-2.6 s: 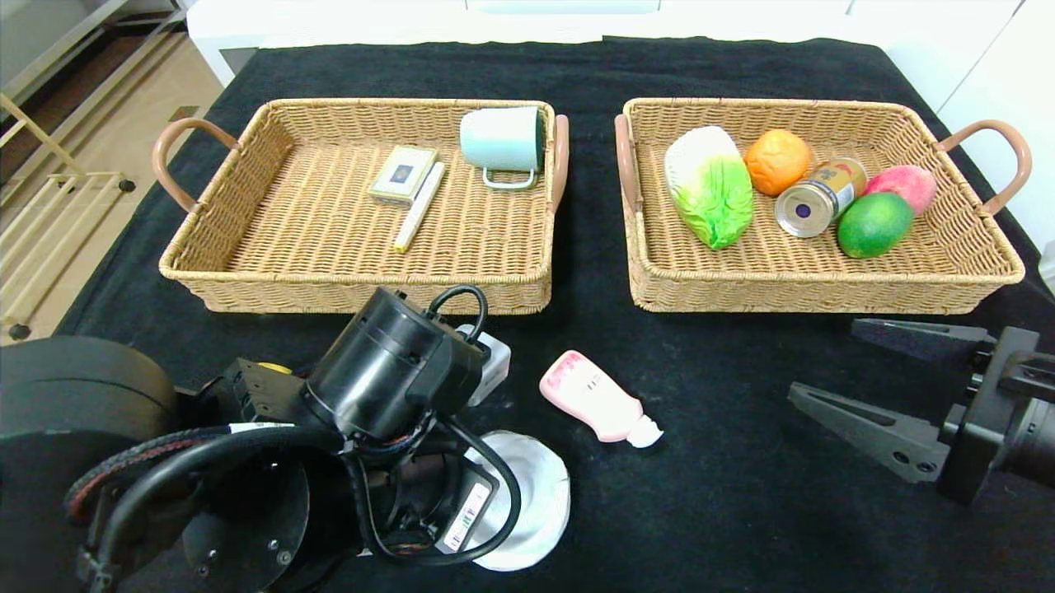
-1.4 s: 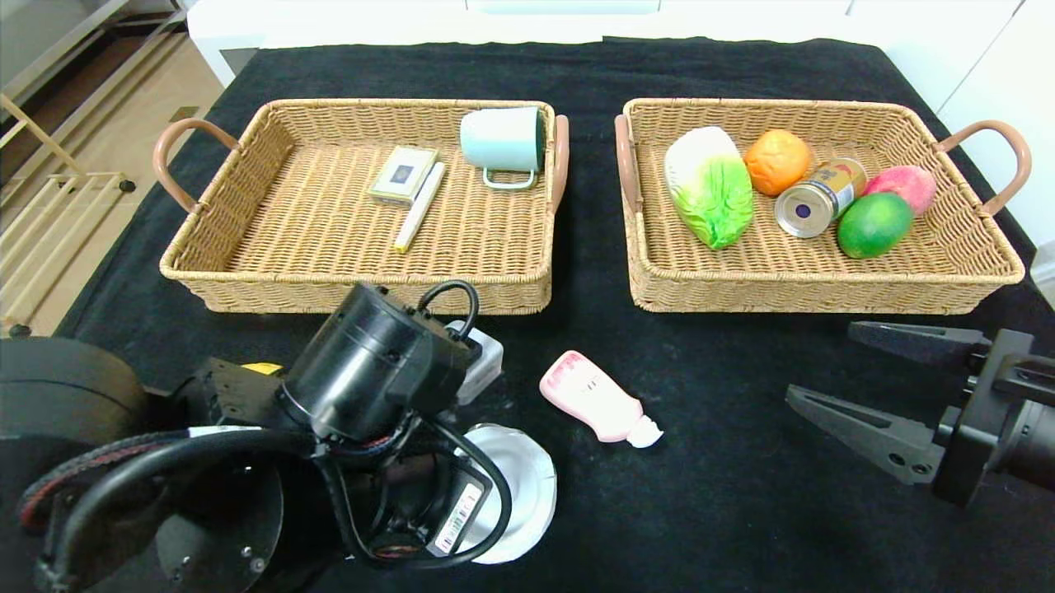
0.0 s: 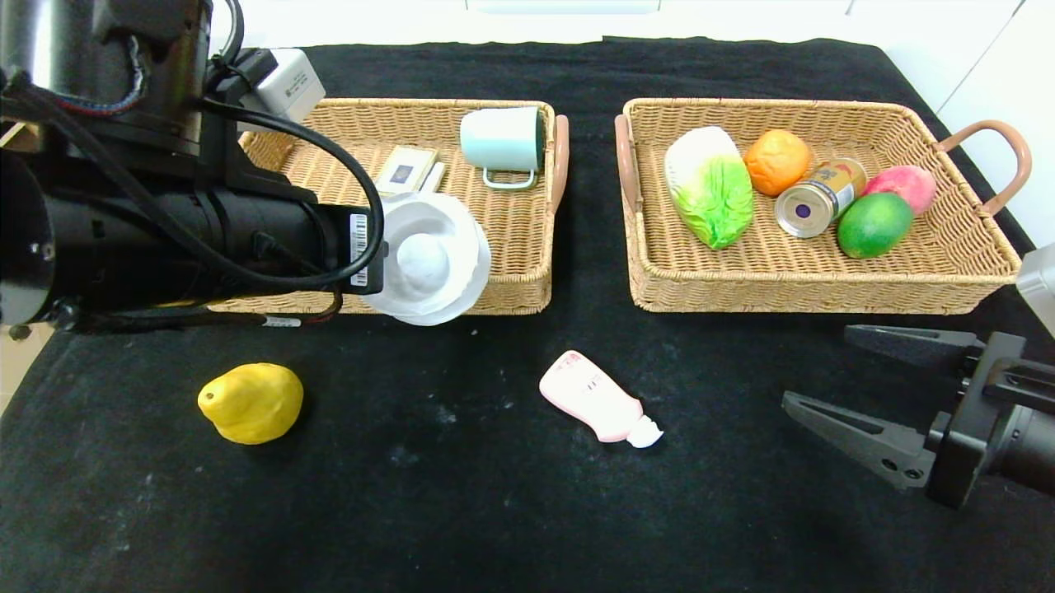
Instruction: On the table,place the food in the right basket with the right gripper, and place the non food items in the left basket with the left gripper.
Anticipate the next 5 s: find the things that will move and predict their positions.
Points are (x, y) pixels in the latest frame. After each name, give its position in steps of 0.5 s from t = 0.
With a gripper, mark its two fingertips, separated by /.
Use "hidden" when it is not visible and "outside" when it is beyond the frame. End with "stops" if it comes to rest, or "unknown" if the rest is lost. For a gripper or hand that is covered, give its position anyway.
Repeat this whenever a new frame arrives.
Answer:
white bowl: (424, 259) (429, 209) (429, 188) (423, 208) (420, 226) (420, 226) (420, 226) hidden hidden hidden hidden
robot's left gripper: (370, 250)/(377, 251) (371, 196)/(377, 196) (392, 179)/(398, 179) (386, 184)/(403, 183) (363, 184)/(423, 180) (363, 205)/(443, 203) (388, 268)/(485, 271) (466, 304)/(572, 321) (508, 323)/(606, 375) (548, 310)/(614, 398) (555, 310)/(604, 408)
robot's right gripper: (795, 398)/(854, 334) (796, 397)/(855, 333) (796, 396)/(855, 332) (795, 397)/(855, 333) (793, 399)/(852, 335) (792, 400)/(850, 336) (802, 392)/(861, 327) (820, 376)/(881, 312) (859, 348)/(921, 286) (909, 325)/(970, 263) (979, 311)/(1042, 253)

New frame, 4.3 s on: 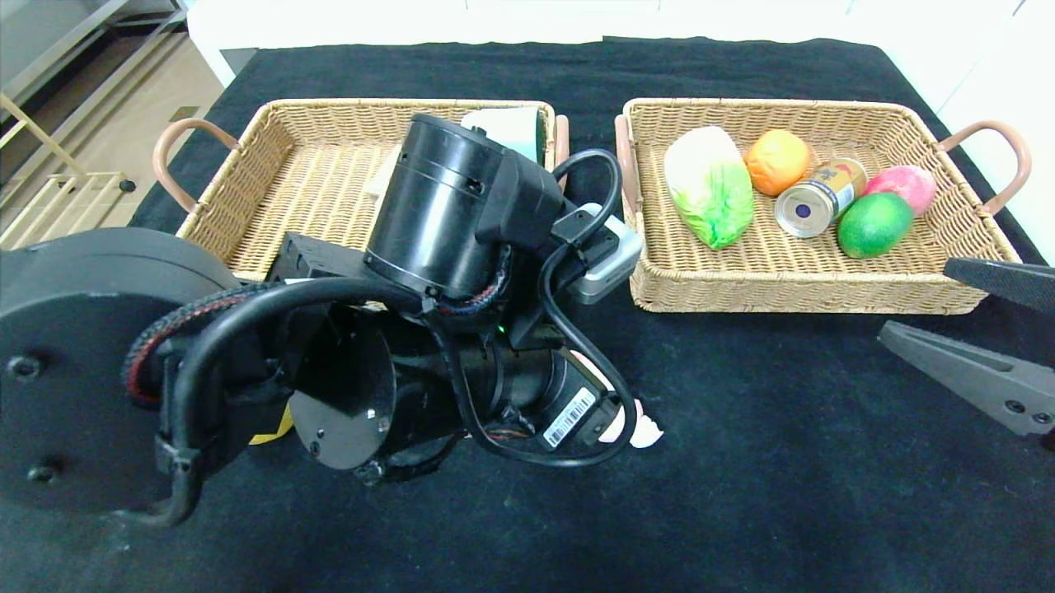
pink bottle: (598, 399) (598, 399) (598, 399) (598, 399) (598, 399) (598, 399) (599, 407) (600, 414) stops
robot's left gripper: (530, 317)/(612, 391) (544, 331)/(596, 429) (556, 310)/(596, 407) (554, 333)/(573, 440) (562, 341)/(574, 448) (572, 354)/(580, 460) (587, 357)/(593, 461) (585, 372)/(589, 466) (585, 393)/(587, 442) stops
robot's right gripper: (890, 332)/(949, 270) (934, 338)/(992, 276) (1027, 323)/outside outside outside outside outside outside outside outside outside

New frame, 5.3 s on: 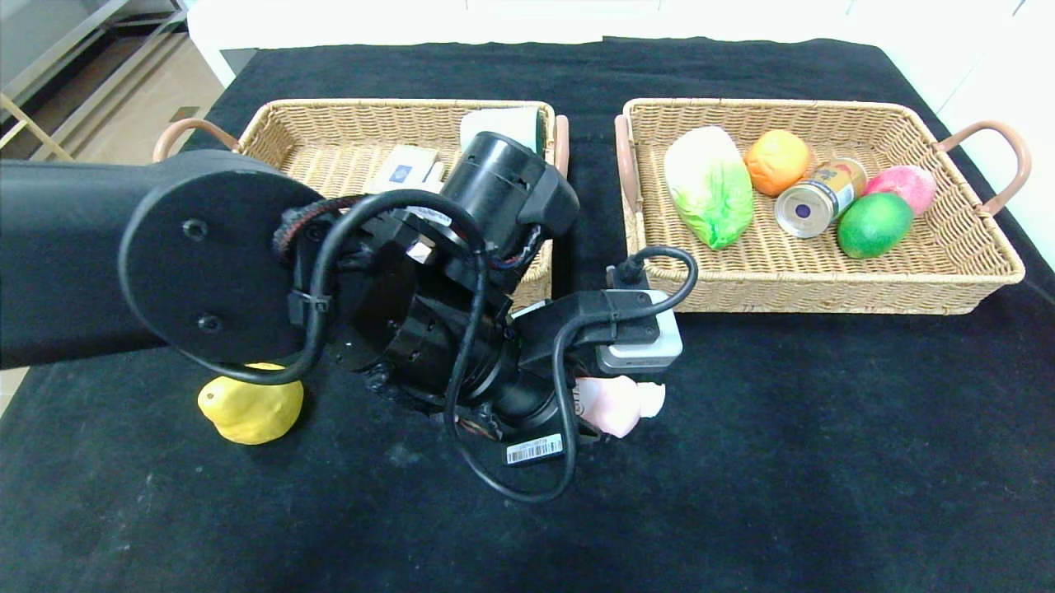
pink bottle: (597, 405) (600, 343) (580, 313) (530, 252) (493, 194) (488, 178) (501, 232) (513, 229) stops
robot's left gripper: (582, 380)/(591, 431) (575, 326)/(601, 372) (551, 295)/(585, 336) (500, 246)/(541, 272) (454, 168)/(496, 181) (465, 157)/(504, 169) (454, 166)/(504, 182) (443, 168)/(511, 191) (369, 188)/(457, 210) (275, 219)/(378, 246) (158, 265)/(274, 284)
robot's right gripper: outside outside outside outside outside outside outside outside (1045, 360)/outside (1028, 383)/outside (1002, 408)/(1042, 311)

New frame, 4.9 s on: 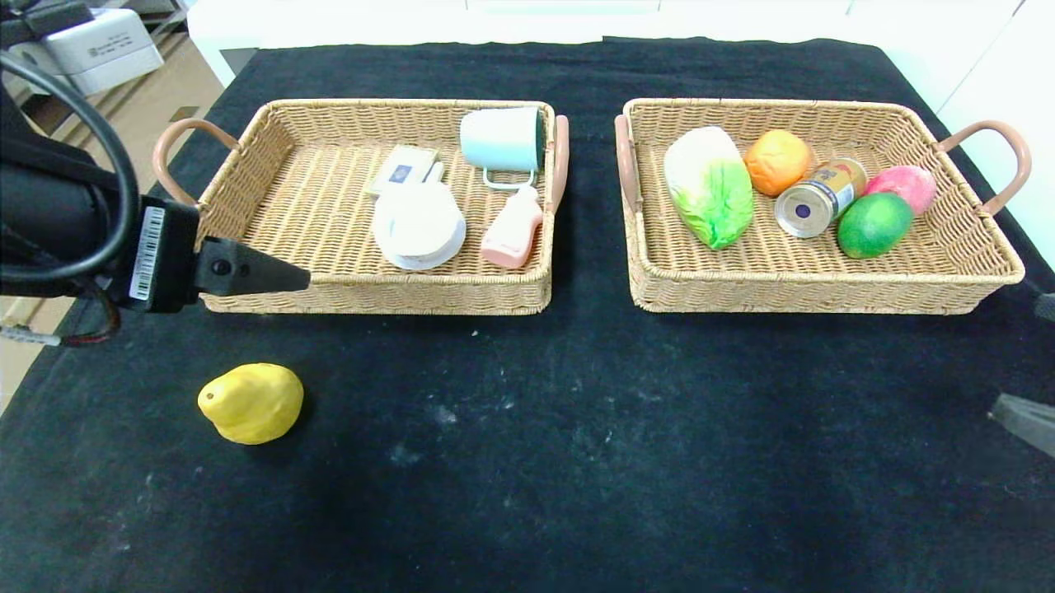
yellow pear: (252, 404) (252, 404) (252, 404) (252, 404) (252, 404) (265, 402) (265, 402) (266, 400) (356, 391) (491, 370) (605, 356)
robot's left gripper: (186, 254)/(299, 276) (138, 327)/(251, 339) (159, 376)/(264, 382) (191, 404)/(289, 410) (208, 397)/(302, 402) (227, 400)/(287, 404) (230, 402)/(285, 406) (225, 398)/(279, 404) (309, 384)/(360, 402) (449, 355)/(499, 384) (561, 340)/(615, 370)
robot's right gripper: (1009, 400)/(1049, 305) (996, 417)/(1036, 316) (988, 431)/(1028, 326) (982, 436)/(1021, 330) (979, 436)/(1018, 331) (977, 438)/(1015, 332) (977, 438)/(1016, 332) (979, 440)/(1016, 333) (981, 439)/(1018, 331) (1000, 439)/(1037, 327) (1022, 439)/outside

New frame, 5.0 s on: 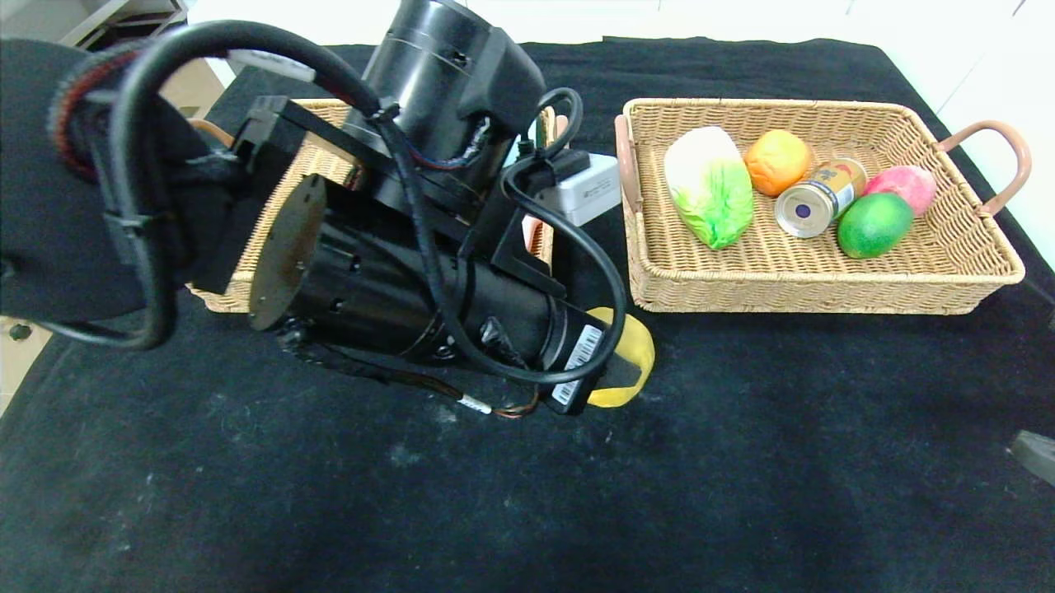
yellow pear: (605, 356) (656, 378) (661, 394) (658, 401) stops
robot's left gripper: (561, 340)/(615, 370) (621, 358)/(674, 388) (628, 374)/(679, 404) (626, 380)/(681, 413) (614, 371)/(690, 417) (594, 351)/(683, 403) (505, 389)/(586, 465) (447, 377)/(518, 459) (403, 375)/(472, 455) (393, 369)/(463, 446) (356, 337)/(431, 410)
robot's right gripper: (1022, 439)/outside (1052, 437)/outside (1044, 440)/outside (1034, 440)/outside (1020, 444)/outside (1016, 451)/(1052, 329) (983, 443)/(1024, 333) (949, 445)/(989, 340) (906, 438)/(949, 347) (808, 359)/(898, 308) (673, 329)/(794, 317)

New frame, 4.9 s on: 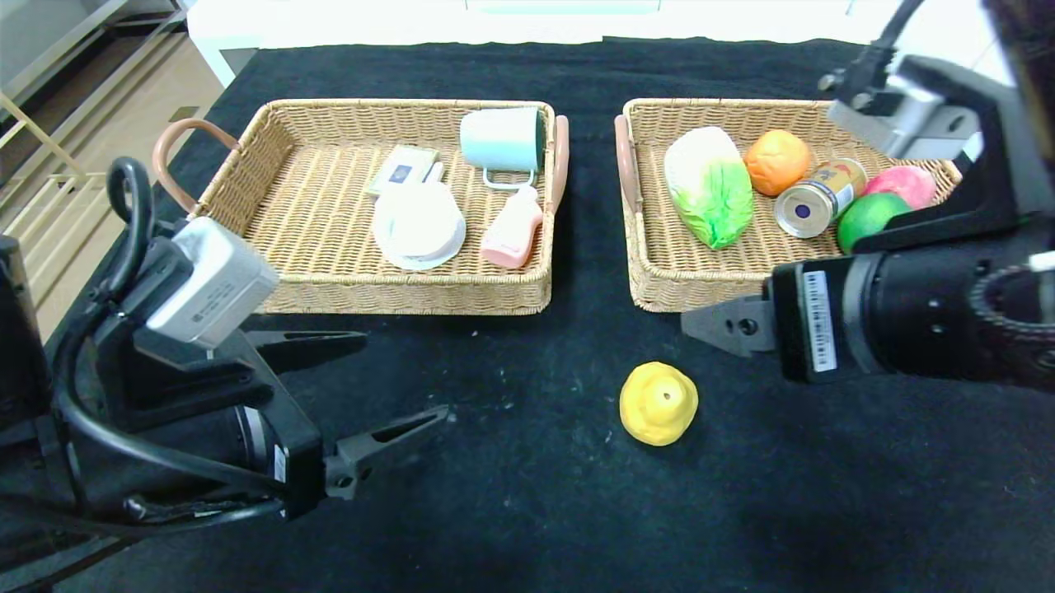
yellow pear: (658, 404) (658, 404) (658, 404) (658, 404) (658, 404) (658, 404) (660, 405) (679, 401) (729, 391) (773, 349) (790, 301)
robot's left gripper: (365, 345)/(439, 418) (337, 322)/(414, 391) (299, 293)/(381, 362) (286, 286)/(368, 357) (288, 286)/(371, 358) (290, 287)/(373, 359) (293, 288)/(375, 361) (295, 291)/(377, 366) (303, 298)/(384, 373) (313, 304)/(392, 377) (315, 305)/(394, 378)
robot's right gripper: (702, 317)/(821, 300) (627, 358)/(742, 347) (613, 382)/(722, 373) (608, 407)/(710, 396) (608, 416)/(702, 405) (620, 416)/(688, 408) (621, 417)/(689, 408) (637, 417)/(708, 405) (699, 425)/(771, 398) (750, 374)/(822, 344) (754, 282)/(823, 265)

